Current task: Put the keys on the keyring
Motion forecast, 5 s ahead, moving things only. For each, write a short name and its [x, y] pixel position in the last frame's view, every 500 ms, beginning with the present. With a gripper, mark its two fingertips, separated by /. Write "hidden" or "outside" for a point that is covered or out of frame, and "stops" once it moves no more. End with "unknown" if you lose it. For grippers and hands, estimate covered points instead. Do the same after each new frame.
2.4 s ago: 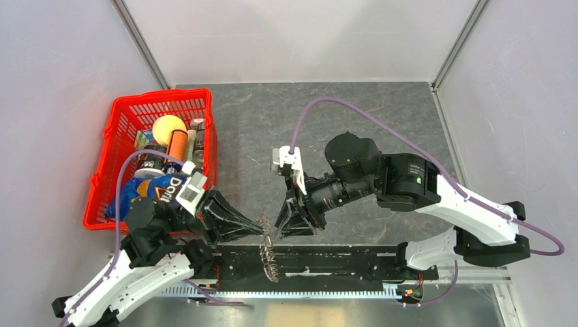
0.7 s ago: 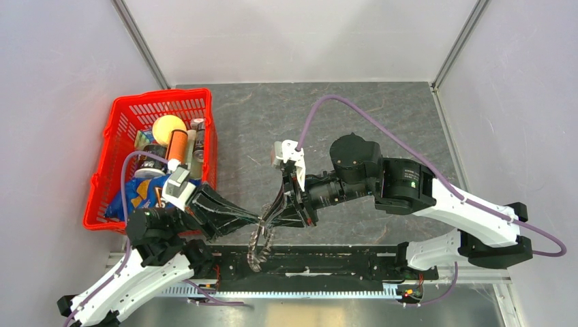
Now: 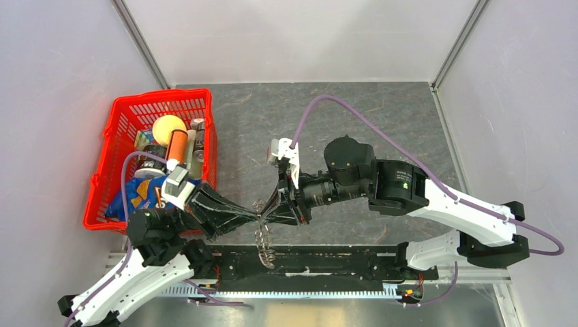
large metal keyring with small rings: [264, 235] [272, 245] [282, 257] [280, 262] [272, 261] stops
robot's left gripper: [259, 214]/[259, 214] [259, 214]/[259, 214] [260, 221]/[256, 229] [273, 231]/[270, 238] [271, 238]/[269, 244] [270, 241]/[269, 244] [271, 237]/[270, 240] [272, 236]/[271, 239] [272, 237]/[271, 239] stops
robot's right gripper: [260, 218]/[260, 214] [260, 219]/[260, 219] [282, 240]/[282, 240] [281, 246]/[281, 246] [271, 242]/[271, 242] [270, 244]/[270, 244] [273, 247]/[273, 247] [274, 245]/[274, 245] [273, 244]/[273, 244] stops

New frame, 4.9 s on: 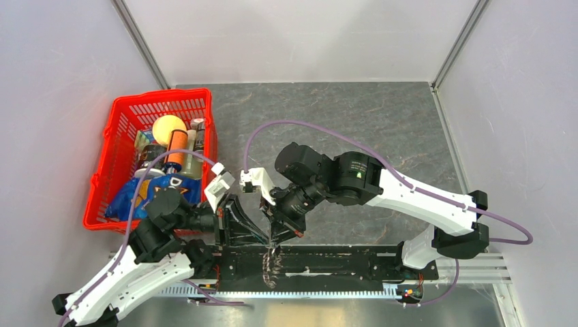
large metal keyring with small rings: [272, 260] [269, 254] [268, 244] [268, 233] [268, 230] [267, 232] [266, 228] stops
robot's left gripper: [269, 240]/[269, 240] [265, 236]/[265, 236] [264, 228]/[264, 228] [258, 214]/[258, 214] [259, 208]/[259, 208] stops
robot's right gripper: [271, 242]/[271, 242] [266, 235]/[267, 231] [280, 225]/[281, 212] [279, 218]/[279, 205] [277, 212]/[276, 199] [264, 208]/[263, 199] [265, 206]/[265, 206] [266, 208]/[266, 205] [271, 208]/[271, 204] [267, 209]/[266, 204] [265, 207]/[265, 206]

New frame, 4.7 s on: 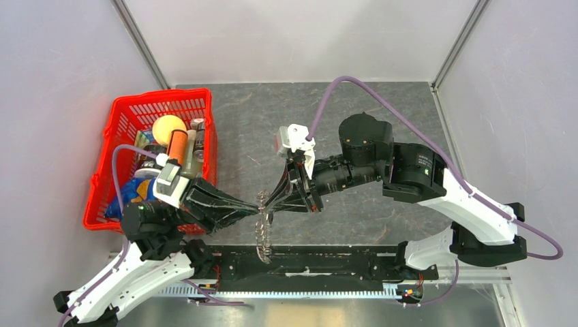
large metal keyring with small rings: [264, 228] [265, 227] [265, 227] [264, 229] [263, 229] [262, 229] [260, 229] [261, 229] [262, 230] [277, 243] [273, 248]
robot's left gripper: [259, 207]/[259, 207] [259, 207]/[259, 207] [258, 207]/[258, 207] [259, 206]/[259, 206] [259, 205]/[259, 205] [258, 204]/[258, 204] [257, 205]/[257, 205] [257, 205]/[257, 205] [258, 204]/[258, 204] [261, 212]/[257, 225] [271, 222]/[267, 233]
robot's right gripper: [265, 208]/[265, 205] [266, 207]/[266, 206] [267, 207]/[267, 207] [270, 211]/[270, 211] [270, 213]/[269, 209] [269, 213]/[268, 202] [264, 213]/[263, 203] [263, 210]/[263, 206] [263, 209]/[263, 209] [278, 228]/[278, 228] [275, 231]/[275, 231]

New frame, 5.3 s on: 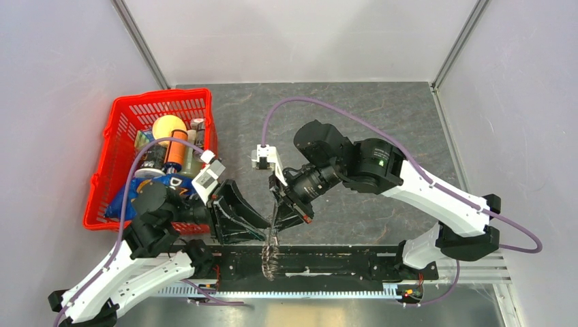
large metal keyring with small rings: [271, 250] [270, 249] [270, 247] [271, 246] [270, 243] [269, 240] [267, 238] [268, 237] [269, 233] [268, 230] [265, 231]
robot's left gripper: [272, 225]/[268, 235] [272, 230]/[271, 232] [275, 231]/[275, 231] [271, 227]/[271, 227] [268, 220]/[268, 220] [267, 217]/[267, 217] [268, 216]/[268, 216] [266, 212]/[266, 212] [266, 208]/[266, 208] stops
robot's right gripper: [271, 231]/[271, 231] [272, 233]/[272, 233] [275, 234]/[275, 234] [279, 229]/[278, 222] [278, 223]/[278, 215] [275, 222]/[274, 215] [273, 220]/[273, 220] [273, 222]/[273, 222] [272, 223]/[272, 220] [272, 219]/[272, 213] [267, 216]/[267, 210]

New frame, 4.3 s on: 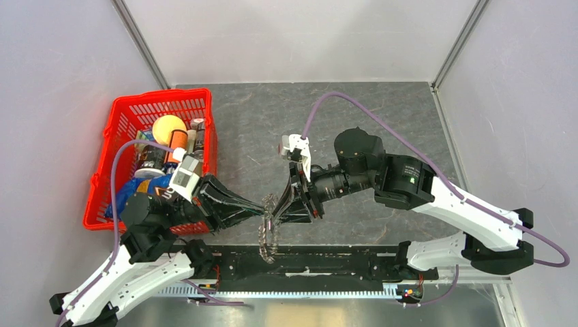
large metal keyring with small rings: [269, 229] [266, 230] [264, 231] [272, 237] [276, 244] [276, 246] [275, 246] [275, 246] [274, 243] [270, 239] [266, 234]
robot's left gripper: [265, 207]/[265, 207] [265, 207]/[265, 207] [263, 205]/[263, 205] [270, 209]/[270, 210] [279, 218]/[278, 222] [281, 221]/[280, 224] [280, 225]/[280, 225] [279, 225]/[279, 225] [272, 221]/[272, 221] [270, 214]/[270, 214] [267, 210]/[267, 210]
robot's right gripper: [273, 220]/[273, 214] [269, 216]/[269, 210] [266, 214]/[266, 214] [270, 217]/[270, 217] [281, 230]/[281, 230] [282, 232]/[282, 232] [280, 231]/[280, 231] [280, 232]/[280, 230] [289, 227]/[288, 217] [276, 221]/[276, 214] [274, 218]/[274, 218]

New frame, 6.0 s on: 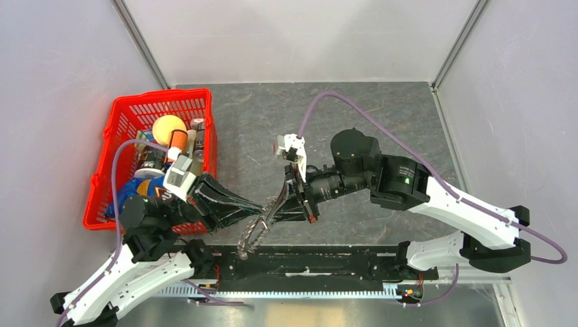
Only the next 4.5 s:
large metal keyring with small rings: [257, 228] [257, 227] [258, 229] [259, 229] [262, 231] [277, 238] [277, 245] [279, 244] [280, 246] [279, 249]
robot's left gripper: [263, 206]/[263, 206] [262, 202]/[262, 202] [262, 202]/[262, 202] [262, 203]/[262, 203] [263, 204]/[263, 205] [278, 213]/[277, 216] [283, 221]/[282, 224] [282, 226]/[281, 228] stops
robot's right gripper: [267, 220]/[267, 220] [267, 222]/[267, 216] [267, 214]/[267, 207] [263, 209]/[263, 205] [263, 208]/[263, 208] [277, 220]/[277, 220] [282, 225]/[282, 225] [281, 227]/[281, 227] [282, 229]/[282, 229] [281, 232]/[281, 231]

